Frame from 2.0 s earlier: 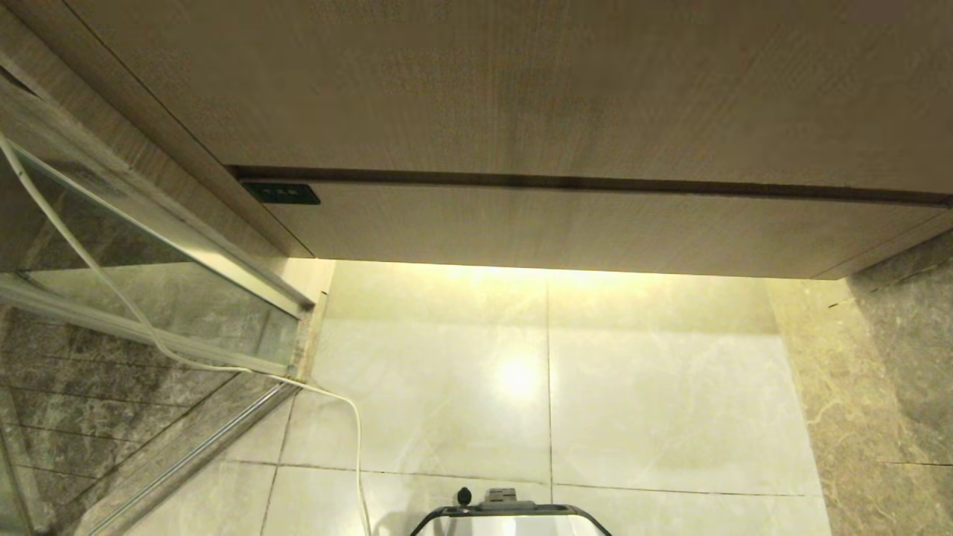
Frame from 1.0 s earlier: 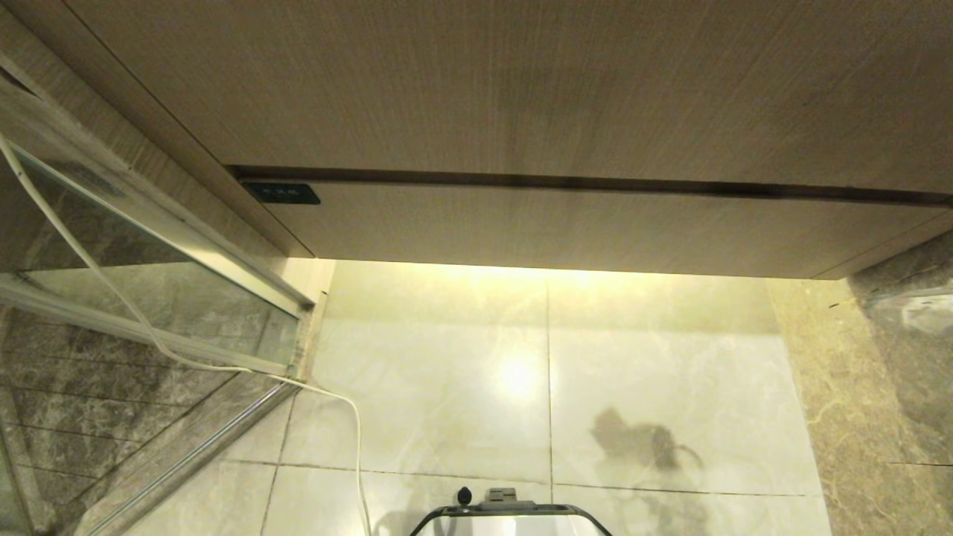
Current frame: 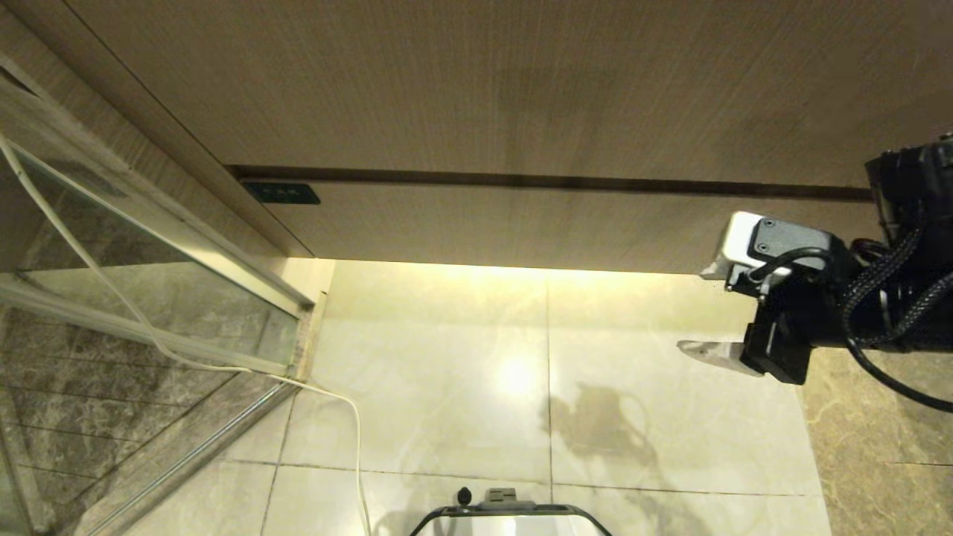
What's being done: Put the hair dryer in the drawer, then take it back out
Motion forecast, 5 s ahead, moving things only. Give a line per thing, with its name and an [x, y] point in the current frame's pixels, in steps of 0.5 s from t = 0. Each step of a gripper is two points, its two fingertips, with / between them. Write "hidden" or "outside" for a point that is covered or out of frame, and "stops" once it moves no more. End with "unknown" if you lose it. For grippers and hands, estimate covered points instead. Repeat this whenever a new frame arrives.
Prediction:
robot's right gripper: [677, 346]/[700, 274] [634, 294]/[662, 214] [635, 286]/[659, 207] [627, 269]/[653, 192] [624, 270]/[651, 196] [622, 264]/[651, 192] [620, 266]/[649, 197] [629, 274]/[658, 203] [637, 259]/[670, 185] [632, 254]/[665, 183] [630, 261]/[662, 194]

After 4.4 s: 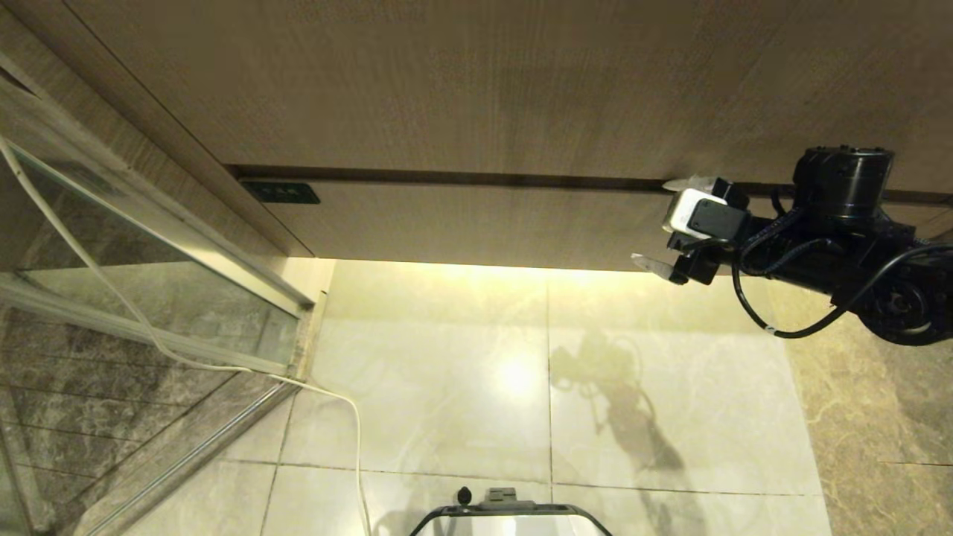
wooden drawer: [584, 226] [584, 228] [584, 229] [581, 245] [578, 263] [578, 280] [579, 295] [579, 311] [578, 334] [578, 353] [578, 357]
white hair dryer: hidden hidden hidden hidden [749, 226] [752, 237] [756, 253] [760, 268] [767, 292] [772, 311] [774, 316]
robot's right gripper: [633, 256]/[667, 184] [630, 258]/[662, 190] [638, 273]/[671, 210] [655, 307]/[691, 249] [667, 329]/[702, 269] [749, 385]/[790, 315] [855, 462]/[941, 404] outside outside [938, 391]/[941, 390] [828, 362]/[881, 346]

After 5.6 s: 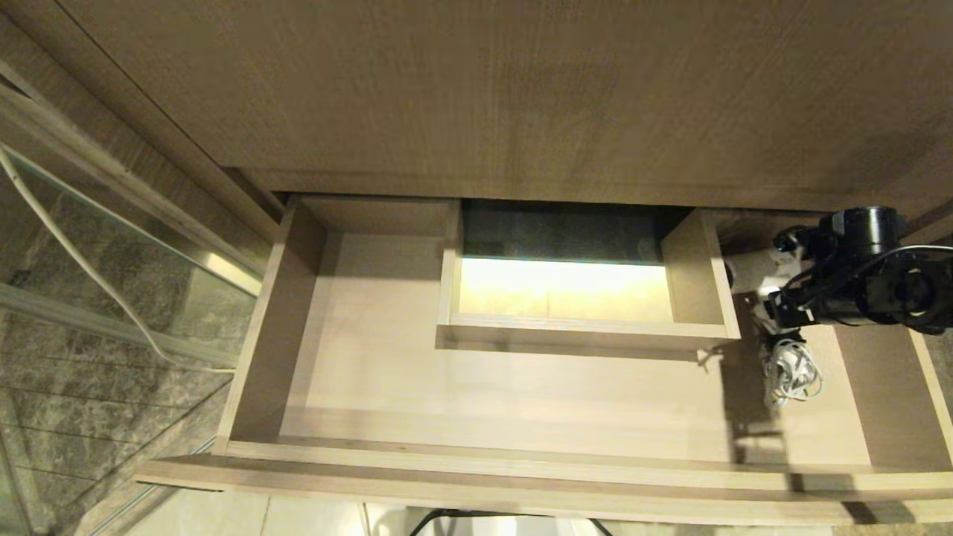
white hair dryer: [774, 316] [774, 316] [773, 315] [772, 315] [773, 314] [787, 315] [804, 315] [847, 309] [889, 304] [920, 305] [938, 305]
robot's right gripper: [760, 313]/[825, 303] [745, 312]/[810, 305] [734, 305]/[797, 299] [737, 308]/[789, 303] [755, 309]/[776, 306] [769, 308]/[792, 306] [795, 296]/[821, 293] [832, 292]/[862, 286] [879, 288]/[915, 281] [938, 286]/outside outside

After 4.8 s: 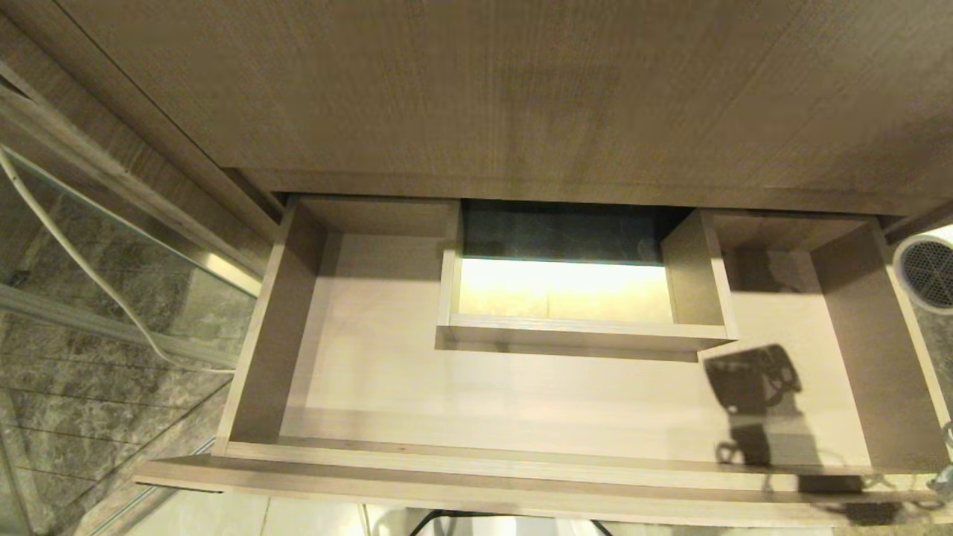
wooden drawer: [578, 357] [578, 357] [573, 364] [568, 369] [564, 377] [561, 380] [561, 381] [544, 381] [507, 380] [469, 378] [452, 381]

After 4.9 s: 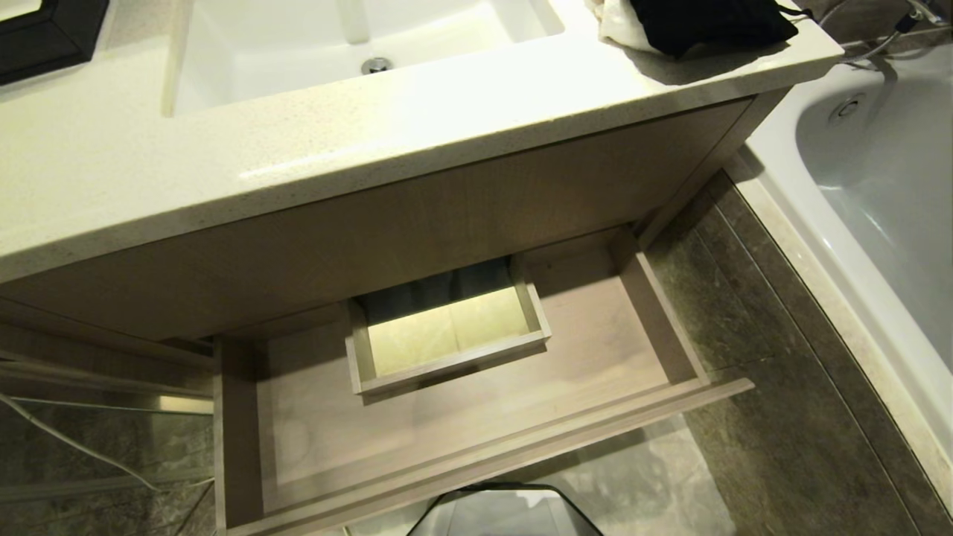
wooden drawer: [451, 381] [466, 378] [560, 381] [590, 389] [619, 398] [622, 398] [655, 411] [674, 421] [677, 422] [679, 423] [676, 438]

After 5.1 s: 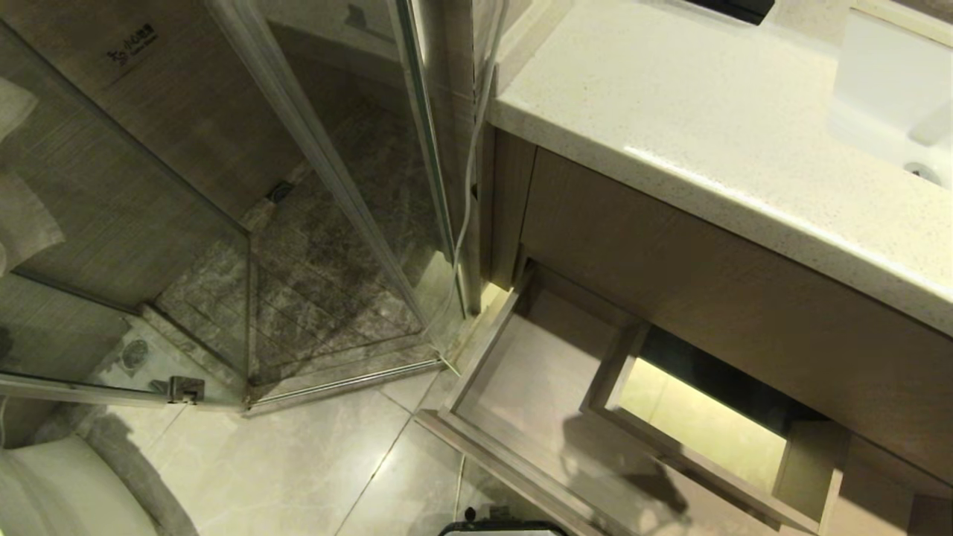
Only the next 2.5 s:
robot's right gripper: outside outside outside [804, 87]/[836, 60] [753, 79]/[786, 54] [750, 92]/[783, 69]

